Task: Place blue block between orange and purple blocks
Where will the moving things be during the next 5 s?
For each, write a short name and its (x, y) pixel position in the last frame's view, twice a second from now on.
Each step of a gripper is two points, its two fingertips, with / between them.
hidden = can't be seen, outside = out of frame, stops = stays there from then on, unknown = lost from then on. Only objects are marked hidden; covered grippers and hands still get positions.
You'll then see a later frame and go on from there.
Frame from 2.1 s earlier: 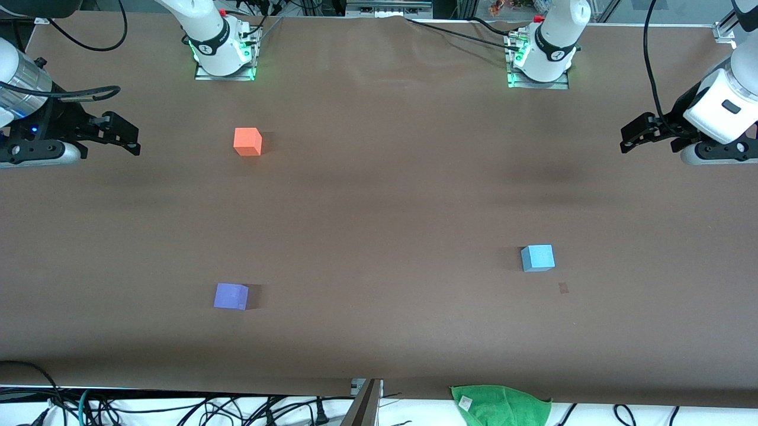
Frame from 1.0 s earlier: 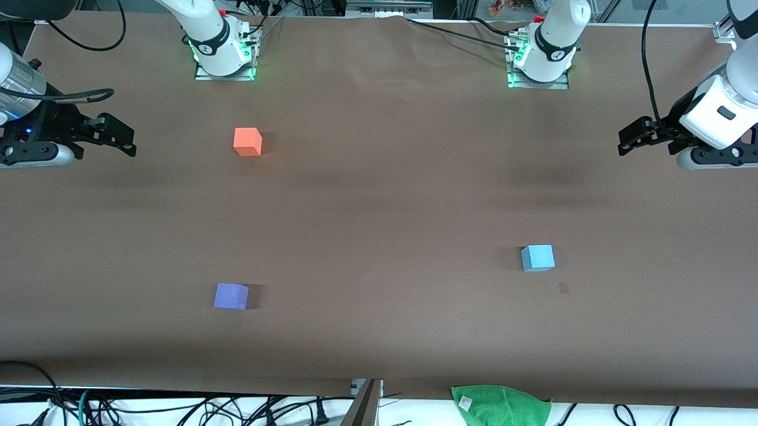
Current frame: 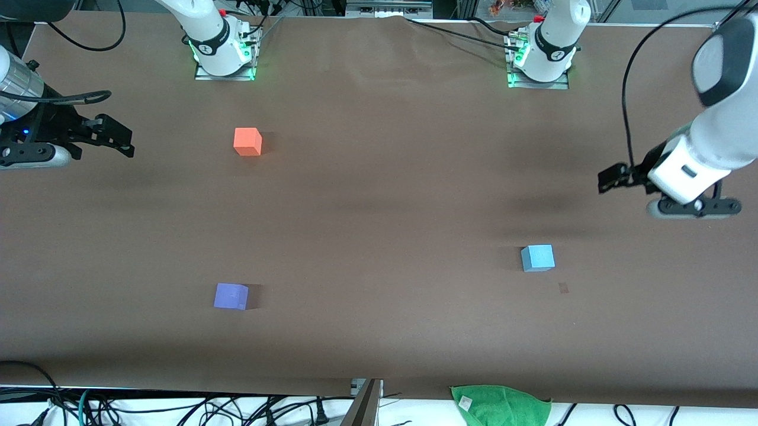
light blue block: (538, 258) (538, 258) (538, 258) (538, 258) (523, 256) (501, 252) hidden hidden (392, 208) stops
robot's left gripper: (601, 189)/(644, 190) (550, 248)/(587, 250) (530, 258)/(563, 260) (524, 260)/(554, 262) (524, 265)/(544, 266) (450, 240)/(473, 240) (388, 212)/(408, 213) (378, 210)/(403, 212) (390, 176)/(427, 177) (494, 121)/(540, 119) (582, 147)/(629, 146)
robot's right gripper: (83, 155)/(131, 153) (83, 156)/(131, 154) (83, 156)/(131, 154) (83, 156)/(130, 154) (82, 156)/(130, 154) (82, 156)/(130, 154) (82, 156)/(130, 154) (83, 156)/(131, 154) (91, 156)/(139, 153) (125, 162)/(167, 156) (149, 186)/(189, 182)

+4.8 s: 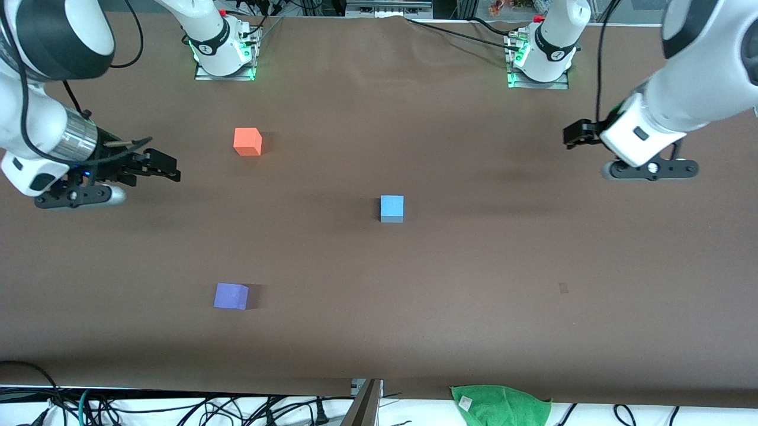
light blue block: (392, 208) (392, 208) (392, 208) (392, 208) (392, 208) (392, 208) (383, 214) (310, 229) (246, 222) (238, 212) (241, 213)
robot's left gripper: (567, 143)/(614, 142) (614, 168)/(660, 169) (631, 146)/(679, 148) (628, 141)/(676, 144) stops
robot's right gripper: (137, 181)/(177, 177) (196, 202)/(232, 196) (299, 202)/(335, 200) (362, 210)/(394, 213) (374, 205)/(404, 208) (377, 208)/(402, 210) (371, 220)/(391, 220) (298, 238)/(320, 234) (223, 224)/(243, 223) (226, 212)/(245, 212) (232, 214)/(251, 214)

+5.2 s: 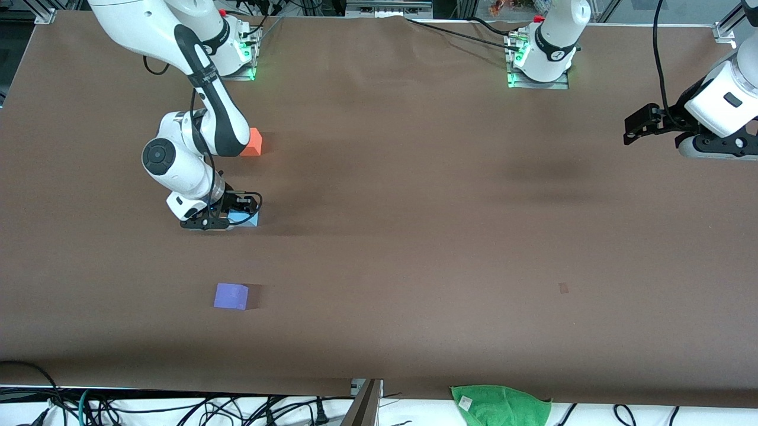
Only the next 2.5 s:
robot's right gripper: (233, 213)/(251, 214) (229, 216)/(253, 216) (223, 212)/(254, 210) (181, 183)/(219, 177) (136, 145)/(179, 138) (119, 146)/(163, 141)

